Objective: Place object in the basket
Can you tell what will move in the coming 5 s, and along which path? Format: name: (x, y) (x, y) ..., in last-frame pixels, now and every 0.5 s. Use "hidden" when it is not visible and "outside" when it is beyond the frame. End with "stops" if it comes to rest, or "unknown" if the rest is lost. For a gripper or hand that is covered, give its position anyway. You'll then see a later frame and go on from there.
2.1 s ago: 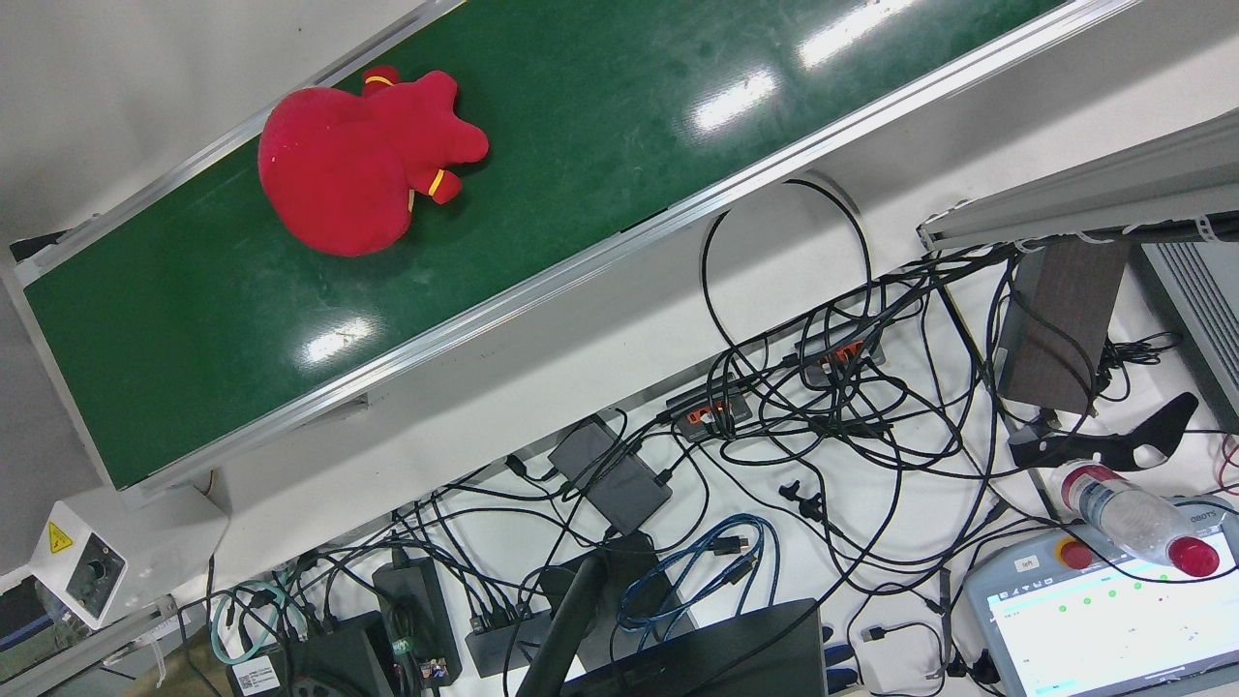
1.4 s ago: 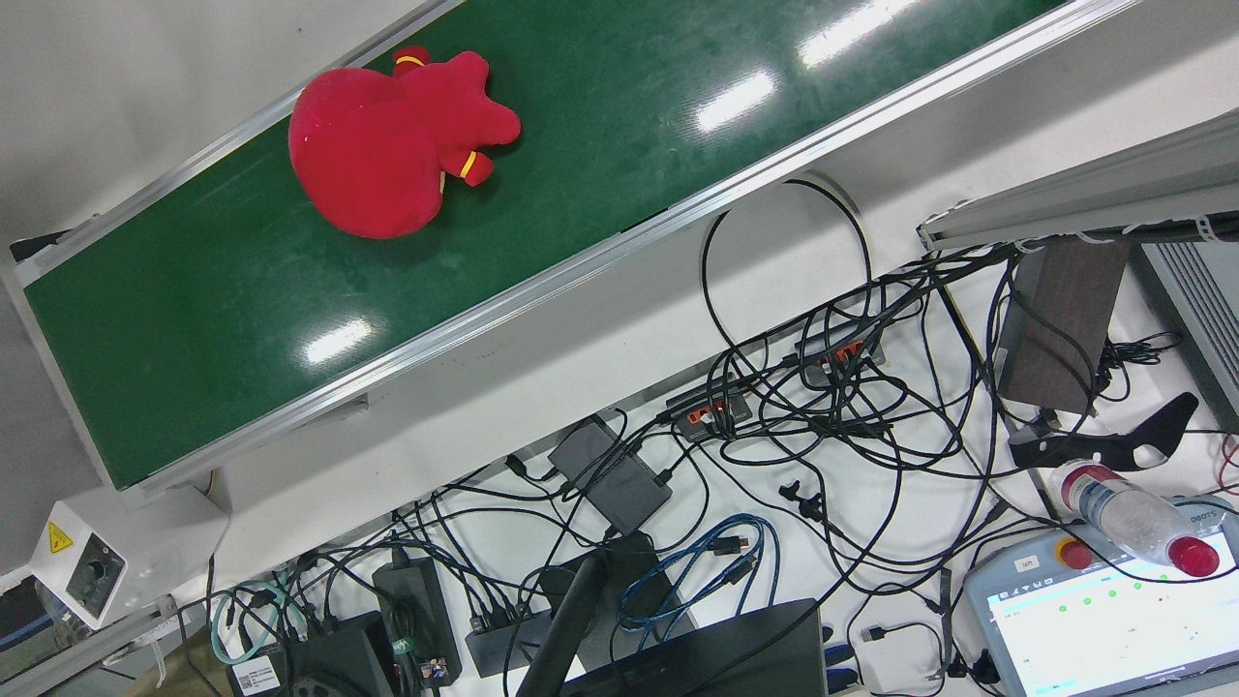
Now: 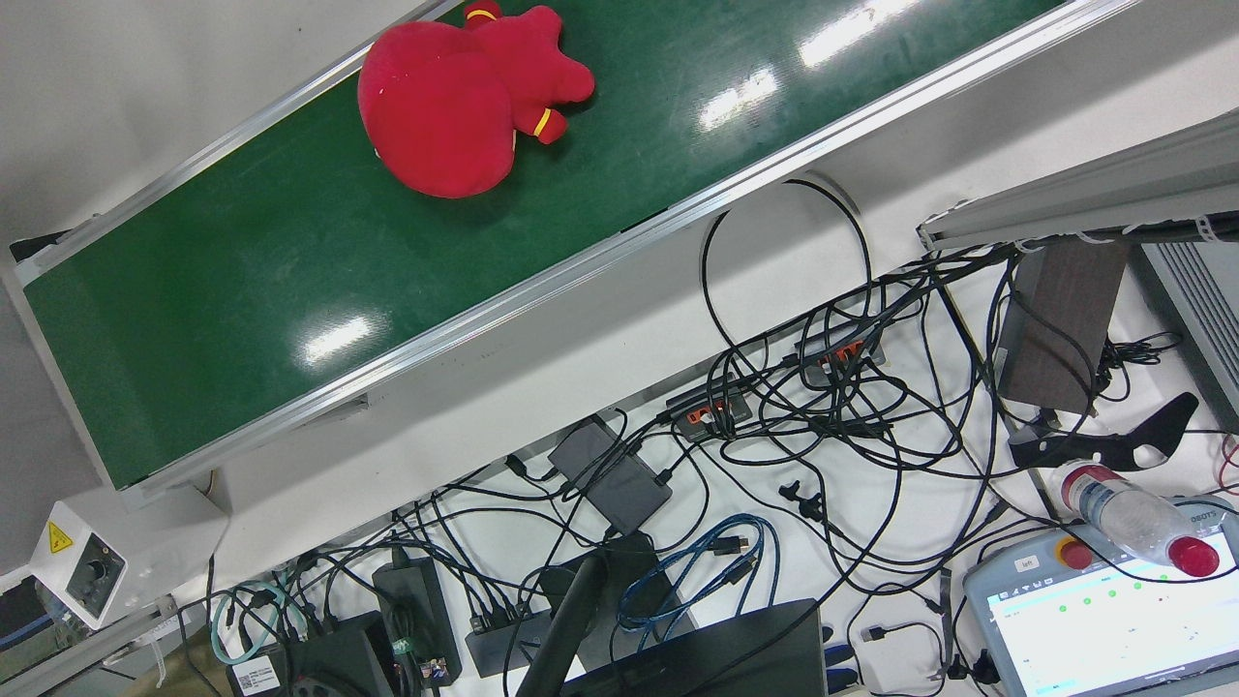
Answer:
red plush toy: (468, 101) (496, 86) (523, 72) (550, 57) (576, 47) (602, 37) (629, 28) (655, 22) (680, 18) (709, 13) (743, 8)

